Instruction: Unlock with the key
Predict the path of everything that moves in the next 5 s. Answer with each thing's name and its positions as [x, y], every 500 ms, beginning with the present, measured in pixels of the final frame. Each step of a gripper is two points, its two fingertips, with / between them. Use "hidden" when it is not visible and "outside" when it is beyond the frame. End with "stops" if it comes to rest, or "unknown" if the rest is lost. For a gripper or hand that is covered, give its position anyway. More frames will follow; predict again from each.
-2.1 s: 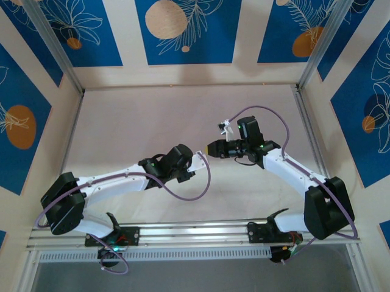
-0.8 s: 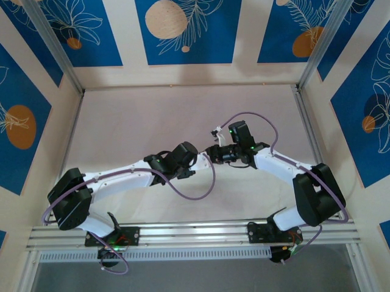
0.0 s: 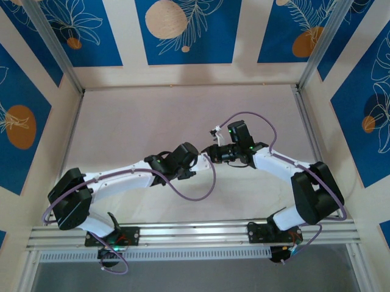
robot's right gripper: [198, 157]/[200, 158] [199, 157]/[199, 157] [197, 157]/[198, 157] [196, 155]/[196, 155] [195, 155]/[195, 155] [196, 159]/[197, 159] [199, 159]/[202, 159] [200, 159]/[204, 160] [198, 162]/[202, 163] [197, 164]/[200, 165] [198, 165]/[199, 165]

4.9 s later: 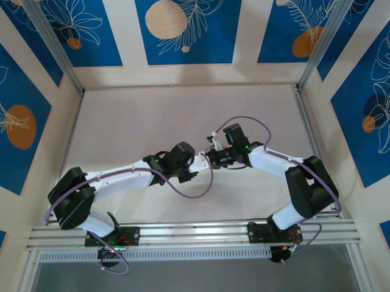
robot's left gripper: [195, 164]/[196, 168] [177, 139]/[186, 152] [181, 150]/[191, 159] [180, 152]/[190, 160] [183, 152]/[193, 160] [176, 150]/[186, 156] [175, 150]/[185, 157] [184, 154]/[192, 160] [186, 151]/[193, 156] stops
robot's right gripper: [198, 165]/[199, 165] [200, 161]/[201, 162] [201, 155]/[202, 155] [200, 156]/[201, 156] [199, 154]/[200, 155] [200, 154]/[200, 155] stops

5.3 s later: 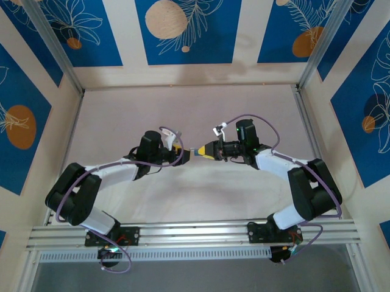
small blue padlock with key: [196, 151] [194, 151] [196, 154] [195, 156] [194, 165] [195, 168] [197, 168] [200, 168] stops
robot's left gripper: [183, 149]/[191, 152] [181, 147]/[189, 151] [174, 145]/[184, 149] [163, 144]/[175, 148] [163, 144]/[174, 148] [162, 144]/[174, 148] [162, 145]/[174, 148] [168, 154]/[179, 157] [175, 154]/[185, 158] [161, 142]/[179, 148] [114, 117]/[141, 118]
robot's right gripper: [199, 152]/[199, 153] [198, 153]/[199, 153] [200, 154]/[200, 154] [198, 156]/[198, 157] [197, 164]/[198, 165] [199, 167]/[199, 168] [198, 166]/[201, 168] [201, 165]/[206, 167] [205, 165]/[211, 168] [212, 157]/[219, 160] [215, 123]/[236, 121]

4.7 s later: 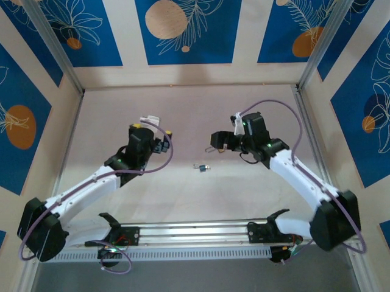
robot's left gripper: [142, 127]/[166, 132] [111, 120]/[137, 120] [121, 136]/[144, 140] [117, 143]/[139, 147] [114, 139]/[136, 140] stops
robot's right gripper: [212, 139]/[227, 140] [218, 126]/[240, 122] [222, 125]/[243, 120] [227, 129]/[248, 124] [241, 128]/[263, 127] [243, 137]/[264, 134] [238, 142]/[258, 137] [246, 133]/[266, 132] stops

